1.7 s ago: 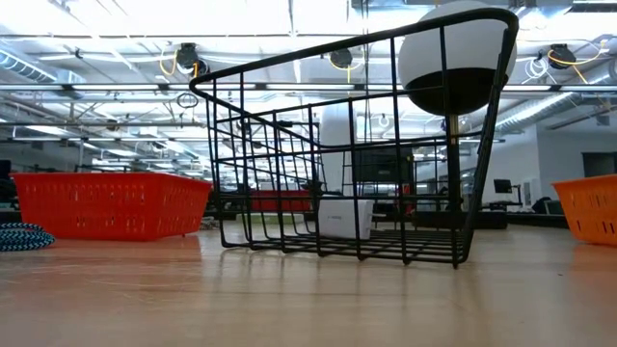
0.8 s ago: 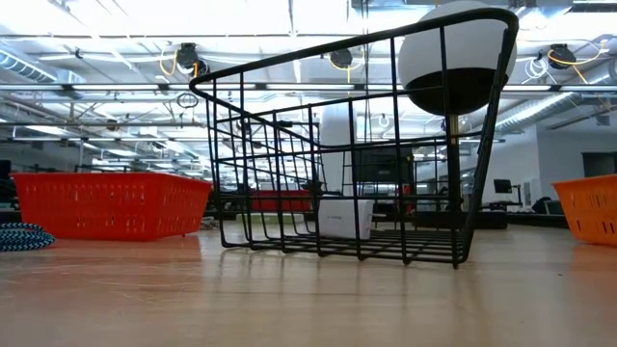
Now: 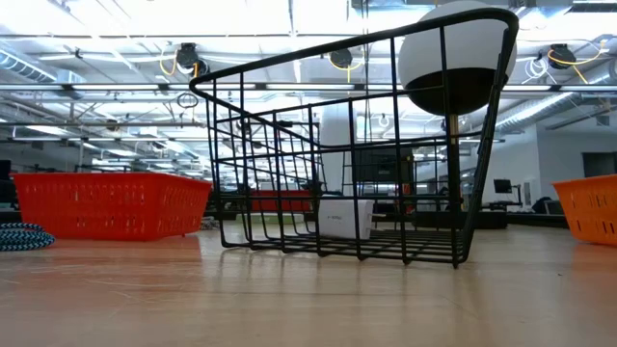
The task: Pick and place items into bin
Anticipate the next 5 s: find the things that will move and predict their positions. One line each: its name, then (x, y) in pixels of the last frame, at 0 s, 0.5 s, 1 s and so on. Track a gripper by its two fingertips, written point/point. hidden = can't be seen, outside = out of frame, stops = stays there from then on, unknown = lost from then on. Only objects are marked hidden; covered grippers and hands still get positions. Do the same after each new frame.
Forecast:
small white charger: hidden hidden (338, 103) (356, 193) (375, 218) (379, 223) stops
blue braided cable: (21, 237) (21, 237) (21, 237) (21, 237) (21, 237) (21, 237) (21, 237) (21, 237) (21, 237) (21, 237) (10, 218)
left gripper: outside outside (349, 84)/(332, 87) (349, 159)/(340, 159) outside outside outside outside outside outside outside

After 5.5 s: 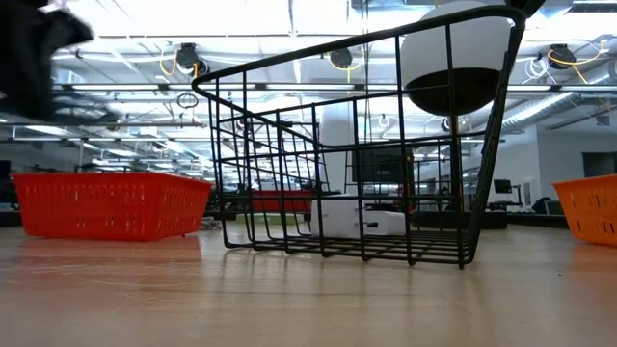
blue braided cable: (56, 109) (108, 112) hidden hidden hidden hidden hidden hidden hidden hidden hidden
black and white braided cable: (199, 224) (199, 224) (199, 224) (199, 224) (199, 224) (199, 224) (199, 224) (199, 224) hidden (172, 135) (152, 134)
left gripper: (42, 121)/(35, 117) (141, 133)/(151, 131) (132, 193)/(148, 191) (141, 147)/(154, 142) (181, 125)/(191, 120) (204, 152)/(213, 149) (197, 206)/(204, 203) (198, 224)/(203, 222) (189, 219)/(194, 217) (177, 166)/(182, 164) (153, 133)/(161, 131)

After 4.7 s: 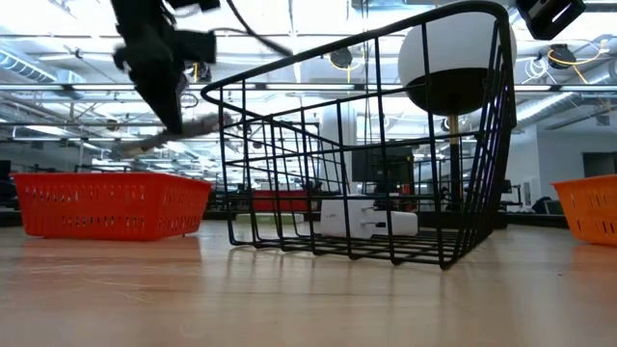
black wire basket: (362, 147) (362, 147) (362, 147) (362, 147) (362, 147) (361, 147) (359, 149) (355, 148) (351, 146) (347, 145) (347, 151)
large white charger: (347, 217) (347, 217) (347, 217) (347, 217) (347, 217) (347, 217) (341, 217) (333, 213) (324, 208) (314, 203) (328, 223)
small white charger: (390, 223) (390, 223) (390, 223) (390, 223) (390, 223) (390, 223) (382, 223) hidden hidden hidden (287, 221)
black and white braided cable: (172, 135) (139, 133) (154, 177) (159, 188) stops
left gripper: (174, 135)/(179, 132) (140, 132)/(149, 130) (131, 148)/(146, 148) (165, 132)/(176, 131) (205, 115)/(212, 111) (223, 110)/(230, 107) (236, 159)/(243, 155) (232, 142)/(240, 138) (225, 109)/(233, 104) (218, 76)/(227, 70) (220, 54)/(228, 47)
right gripper: outside outside outside outside (540, 29)/(536, 24) (548, 138)/(539, 129) (496, 158)/(489, 148) (473, 149)/(467, 139) (458, 132)/(452, 123) (443, 116)/(437, 107) (414, 98)/(407, 89)

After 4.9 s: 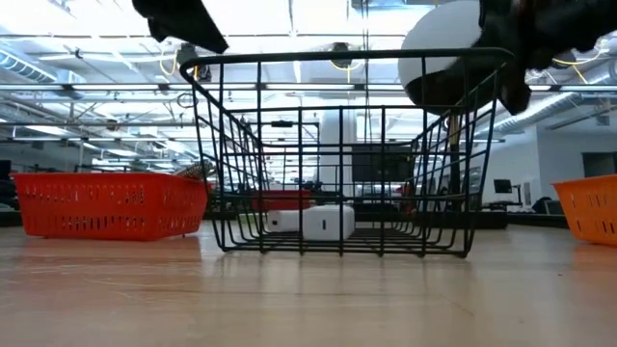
black wire basket: (347, 151) (347, 151) (347, 151) (347, 151) (347, 151) (347, 153) (348, 154) (348, 155) (355, 157) stops
large white charger: (328, 223) (328, 223) (328, 223) (328, 223) (328, 223) (322, 223) (317, 223) (311, 224) (318, 223) stops
small white charger: (287, 221) (287, 221) (286, 221) (286, 221) (286, 221) hidden hidden hidden (308, 219) stops
orange plastic basket: (590, 209) (590, 209) (590, 209) (590, 209) (590, 209) (590, 209) (590, 209) (590, 209) (591, 206) (594, 205) (603, 208)
left gripper: (220, 54)/(228, 47) outside outside outside outside outside outside (348, 102)/(366, 88) outside outside outside

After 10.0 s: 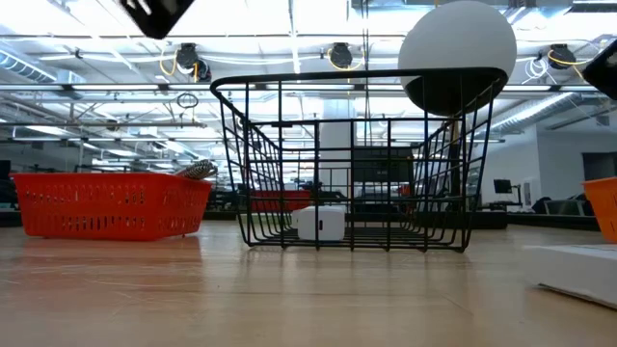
left gripper: outside outside outside outside outside (436, 143)/(477, 120) (464, 170)/(503, 150) (492, 196)/(528, 180) (493, 220)/(524, 208) (544, 137)/(571, 119) (552, 112)/(597, 81)

